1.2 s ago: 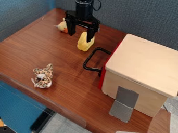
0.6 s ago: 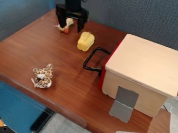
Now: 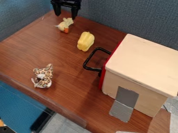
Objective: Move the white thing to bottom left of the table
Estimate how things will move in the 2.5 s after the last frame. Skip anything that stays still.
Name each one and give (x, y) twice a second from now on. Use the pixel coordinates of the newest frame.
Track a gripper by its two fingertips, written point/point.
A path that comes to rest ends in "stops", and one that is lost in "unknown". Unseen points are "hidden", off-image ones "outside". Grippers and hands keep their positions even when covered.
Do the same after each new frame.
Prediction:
pale yellow plush bird: (65, 25) (65, 25) (68, 25) (56, 32) (38, 45) (25, 57)
black robot gripper: (58, 16)/(73, 19) (58, 23)/(72, 27) (63, 31)/(73, 33) (50, 38)/(60, 41) (32, 51)/(43, 55) (18, 63)/(32, 66)

